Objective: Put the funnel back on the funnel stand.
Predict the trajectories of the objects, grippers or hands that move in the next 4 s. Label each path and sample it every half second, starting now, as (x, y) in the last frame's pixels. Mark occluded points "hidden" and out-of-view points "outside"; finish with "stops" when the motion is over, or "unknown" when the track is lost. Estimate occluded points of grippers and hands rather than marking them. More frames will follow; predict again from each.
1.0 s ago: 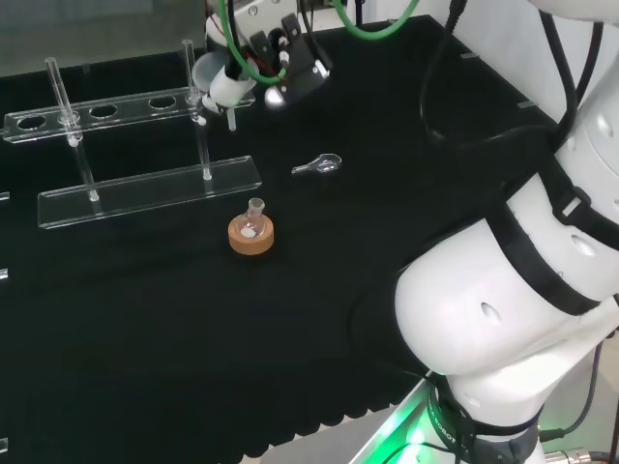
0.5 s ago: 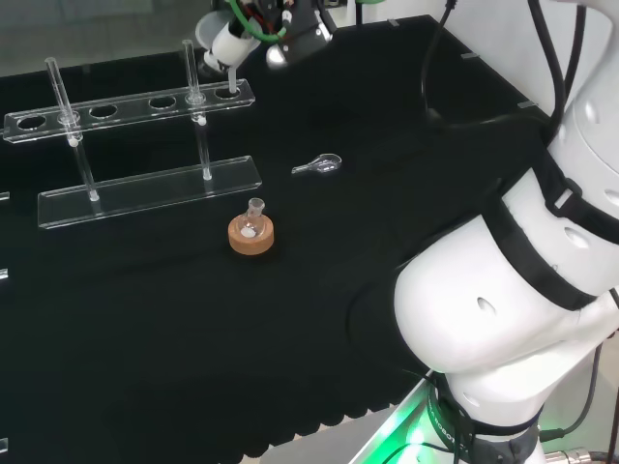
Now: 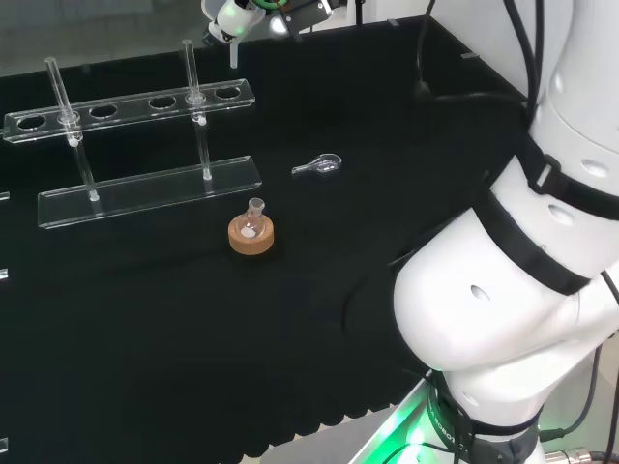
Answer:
translucent plastic funnel: (229, 18) (226, 20) (227, 32) (227, 43) (225, 52) (225, 63) (225, 72) (225, 81) (225, 86)
robot's hand: (233, 20) (228, 21) (228, 36) (227, 48) (226, 56) (226, 67) (224, 78) (209, 71) (215, 51)

